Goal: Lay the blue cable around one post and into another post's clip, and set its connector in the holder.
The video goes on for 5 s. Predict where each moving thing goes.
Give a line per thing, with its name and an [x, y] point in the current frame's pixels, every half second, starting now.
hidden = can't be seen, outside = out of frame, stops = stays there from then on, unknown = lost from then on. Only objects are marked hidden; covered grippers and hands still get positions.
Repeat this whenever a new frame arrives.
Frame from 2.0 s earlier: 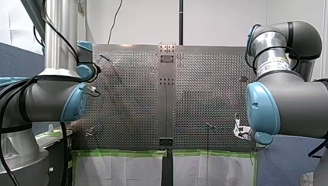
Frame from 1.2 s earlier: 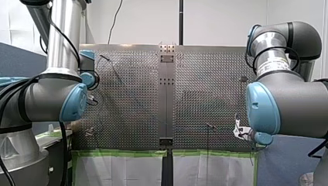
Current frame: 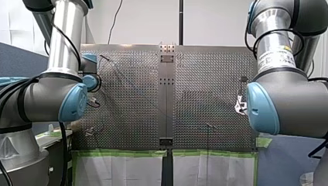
blue cable with connector: [152, 104] [154, 99] [156, 95] [157, 96] [156, 103] [156, 99] stops
robot's right gripper: [249, 110] [245, 97] [245, 83] [248, 75] [247, 79] stops

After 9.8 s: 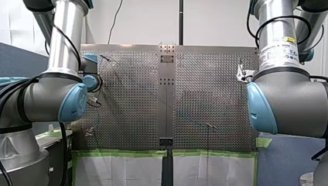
robot's left gripper: [99, 82] [99, 82] [102, 83] [102, 84] [102, 80] [102, 73] [100, 75] [95, 69] [90, 52] [98, 49] [101, 48]

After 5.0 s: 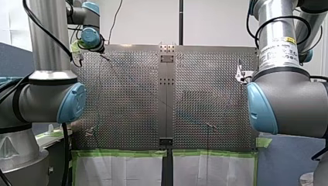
robot's left gripper: [101, 48] [102, 47] [102, 47] [102, 47] [103, 48] [113, 60] [120, 84] [124, 105] [134, 113] [146, 107] [146, 102]

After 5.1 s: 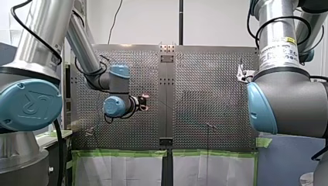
robot's left gripper: [145, 103] [145, 110] stops

